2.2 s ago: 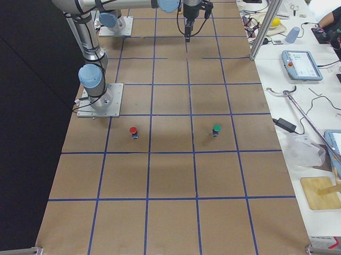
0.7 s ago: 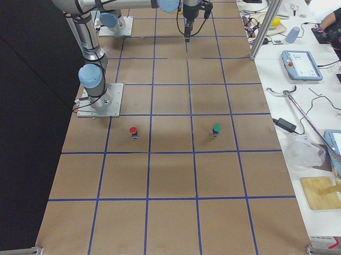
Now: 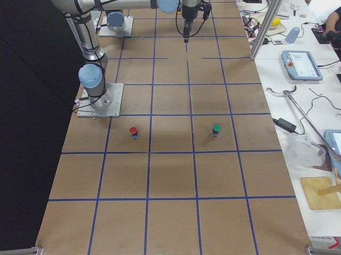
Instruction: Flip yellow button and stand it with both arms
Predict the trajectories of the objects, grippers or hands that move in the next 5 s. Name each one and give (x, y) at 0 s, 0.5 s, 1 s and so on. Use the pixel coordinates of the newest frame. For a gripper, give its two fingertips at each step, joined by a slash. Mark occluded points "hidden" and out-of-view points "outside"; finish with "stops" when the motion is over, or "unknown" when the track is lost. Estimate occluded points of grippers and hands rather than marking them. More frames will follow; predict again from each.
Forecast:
robot's left gripper: outside outside/(185, 1) (183, 2)/(178, 6) (181, 6)/(176, 11) (181, 7)/(177, 11) (180, 8)/(177, 11) (181, 7)/(179, 9) (183, 7)/(180, 8) (180, 13)/(179, 12) (182, 13)/(180, 8) (179, 9)/(179, 3)

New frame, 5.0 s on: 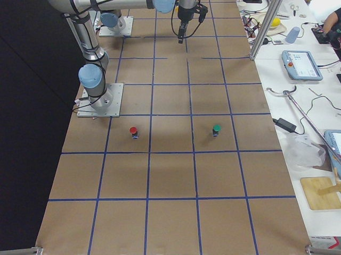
yellow push button: hidden hidden hidden hidden hidden hidden hidden hidden hidden (176, 24) (174, 41)
robot's left gripper: (179, 9)/(179, 3) (180, 7)/(179, 1) (180, 8)/(179, 1) (179, 7)/(179, 0) (179, 7)/(179, 0) (180, 7)/(179, 0) (180, 7)/(179, 0) (180, 9)/outside (179, 10)/outside (181, 9)/outside (182, 7)/(182, 4)
robot's right gripper: (184, 33)/(180, 43) (183, 22)/(176, 35) (185, 9)/(172, 19) (186, 4)/(171, 9) (183, 3)/(168, 7) (183, 6)/(171, 10) (181, 7)/(174, 9) (181, 7)/(175, 9) (181, 10)/(175, 12) (177, 24)/(170, 26) (176, 46)/(170, 48)

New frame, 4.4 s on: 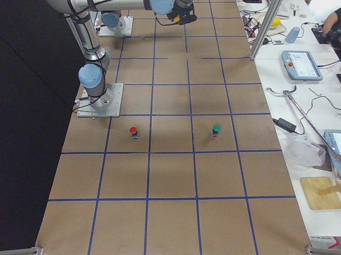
yellow push button: (176, 20) (174, 37) (172, 54) (172, 73) (172, 92) (172, 108) (172, 116) (172, 124) (172, 127) stops
robot's left gripper: (181, 9)/outside (182, 9)/(181, 3) outside/(180, 2) outside outside outside outside outside outside stops
robot's right gripper: (178, 20)/(172, 21) (176, 40)/(170, 41) (174, 56)/(169, 58) (170, 72)/(164, 73) (170, 92)/(163, 92) (178, 112)/(171, 111) (176, 123)/(170, 122) (174, 127)/(168, 125) (174, 128)/(168, 126) (175, 128)/(168, 126) (181, 127)/(167, 124)

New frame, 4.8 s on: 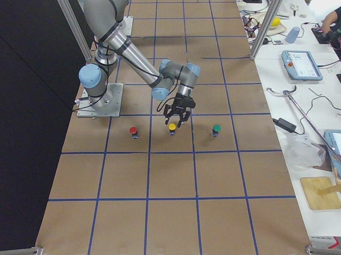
robot's right gripper: (177, 128)/(166, 125) (187, 125)/(173, 122) (193, 114)/(179, 112) (192, 95)/(178, 93) (175, 74)/(160, 73) (171, 68)/(160, 71) (182, 47)/(177, 55) (185, 34)/(183, 43) (187, 30)/(185, 41) stops

